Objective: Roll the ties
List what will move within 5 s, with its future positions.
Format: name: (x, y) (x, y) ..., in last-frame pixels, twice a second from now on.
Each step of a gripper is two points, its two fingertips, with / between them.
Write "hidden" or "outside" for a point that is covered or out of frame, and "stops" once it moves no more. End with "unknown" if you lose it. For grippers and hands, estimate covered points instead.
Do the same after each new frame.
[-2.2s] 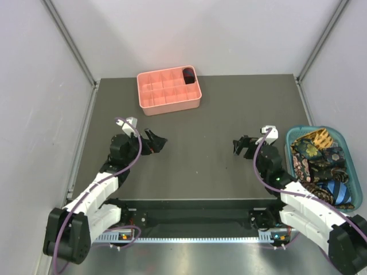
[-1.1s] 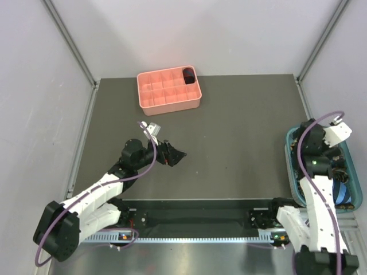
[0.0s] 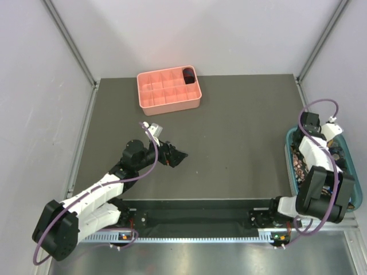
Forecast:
blue tie with yellow flowers: hidden (288, 111) (235, 137) (235, 137) (236, 137) (233, 137) (225, 137) (219, 120) (209, 121) (201, 124) (208, 130)
robot's left gripper: (176, 148)/(188, 154) (175, 147)/(188, 154) (175, 147)/(187, 153) (175, 147)/(188, 154) (175, 147)/(188, 154) (173, 147)/(187, 153) (172, 144)/(186, 150) (171, 135)/(186, 140) (166, 121)/(180, 128) (155, 122)/(172, 124) (142, 140)/(160, 134)
robot's right gripper: (309, 149)/(311, 151) (287, 107)/(296, 112) (255, 119)/(274, 120) (246, 132)/(263, 140) (244, 118)/(258, 127) (251, 128)/(252, 129) (240, 120)/(240, 120) (211, 98)/(211, 98) (211, 89)/(211, 88) (194, 72)/(193, 71) (212, 77)/(212, 77)

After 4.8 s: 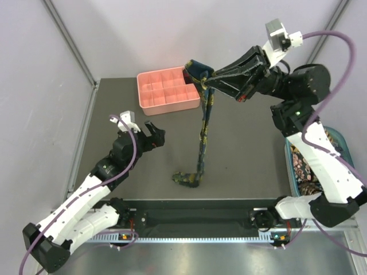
blue tie with yellow flowers: (200, 122) (225, 148) (226, 151) (228, 153) (213, 144) (197, 134) (197, 136) stops
robot's left gripper: (146, 136)/(163, 131) (157, 146)/(174, 144) (166, 178)/(180, 174) (176, 190)/(183, 188) (180, 183)/(180, 183) (148, 151)/(148, 151) (151, 160)/(151, 160) (153, 166)/(154, 166) (141, 165)/(159, 159) (141, 162)/(161, 157) (144, 164)/(164, 160)
robot's right gripper: (203, 77)/(203, 77) (227, 84)/(227, 84) (228, 88)/(228, 87) (229, 90)/(229, 89) (232, 89)/(232, 89) (232, 81)/(232, 81) (237, 87)/(248, 90) (228, 94)/(244, 94) (220, 120)/(234, 112) (222, 119)/(235, 109) (231, 109)/(231, 109)

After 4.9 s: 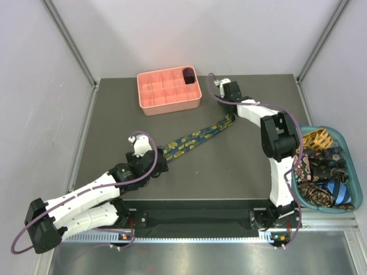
blue tie with yellow flowers: (198, 137) (207, 133) stops
robot's left gripper: (143, 164)/(163, 161) (148, 167)/(167, 164) (145, 161)/(164, 156) (140, 158)/(158, 152) (142, 157)/(158, 152) (146, 154)/(159, 150) (158, 154)/(164, 152) (164, 158)/(164, 158) (151, 155)/(162, 152) (150, 148)/(162, 145) (165, 153)/(166, 153)
robot's right gripper: (229, 109)/(229, 109) (244, 98)/(249, 100) (247, 95)/(261, 102) (231, 105)/(244, 106) (186, 142)/(198, 136) (189, 147)/(198, 146) (186, 153)/(193, 152) (183, 151)/(189, 150) stops

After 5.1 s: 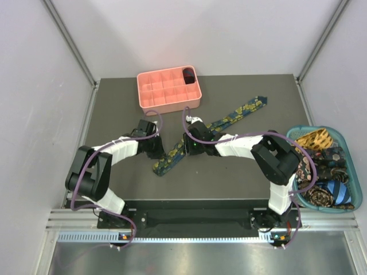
robot's left gripper: (166, 157)/(166, 157) (169, 158)/(169, 158) (162, 165)/(171, 163) (146, 149)/(159, 145) (127, 127)/(140, 121) (120, 126)/(135, 120) (130, 134)/(144, 129) (142, 152)/(155, 147) (151, 159)/(163, 155) (154, 160)/(167, 159) (160, 163)/(173, 168)
robot's right gripper: (184, 152)/(190, 151) (185, 153)/(191, 152) (185, 153)/(194, 150) (172, 169)/(180, 163) (154, 178)/(163, 167) (151, 183)/(160, 173) (156, 183)/(157, 182) (159, 179)/(160, 179) (166, 171)/(166, 171) (169, 171)/(169, 171) (171, 169)/(172, 169)

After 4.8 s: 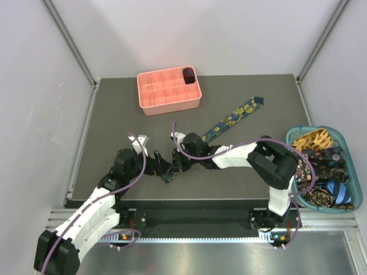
blue tie with yellow flowers: (211, 135) (212, 135) (212, 135) (210, 136) (207, 137) (207, 137) (207, 137) (211, 134) (218, 130) stops
robot's left gripper: (157, 161)/(171, 164) (160, 162)/(174, 167) (161, 160)/(176, 166) (154, 150)/(171, 155) (142, 146)/(160, 143) (150, 142)/(168, 143) (150, 143)/(168, 144) (149, 143)/(167, 145) (150, 145)/(168, 147) (144, 142)/(163, 140) (157, 154)/(175, 156)
robot's right gripper: (170, 171)/(170, 171) (174, 168)/(174, 168) (173, 166)/(180, 163) (192, 141)/(210, 140) (223, 104)/(241, 112) (230, 107)/(246, 116) (234, 108)/(248, 116) (247, 106)/(249, 108) (255, 97)/(258, 100) (252, 95)/(266, 105) (221, 126)/(233, 128)

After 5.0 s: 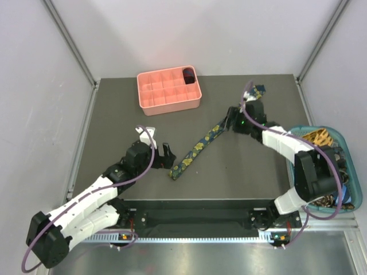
robot's left gripper: (157, 154)/(175, 156) (155, 164)/(171, 163) (158, 177)/(170, 175) (162, 178)/(175, 176) (169, 176)/(175, 175) (165, 176)/(175, 174) (148, 156)/(165, 151) (130, 142)/(149, 134) (127, 144)/(147, 137) (133, 148)/(153, 143) (147, 157)/(165, 156)
robot's right gripper: (221, 126)/(233, 128) (192, 160)/(196, 159) (180, 168)/(181, 168) (178, 173)/(178, 173) (176, 174)/(177, 173) (177, 172)/(179, 170) (175, 176)/(179, 170) (169, 184)/(175, 175) (169, 180)/(172, 175) (171, 182)/(171, 181) (172, 175)/(172, 175)

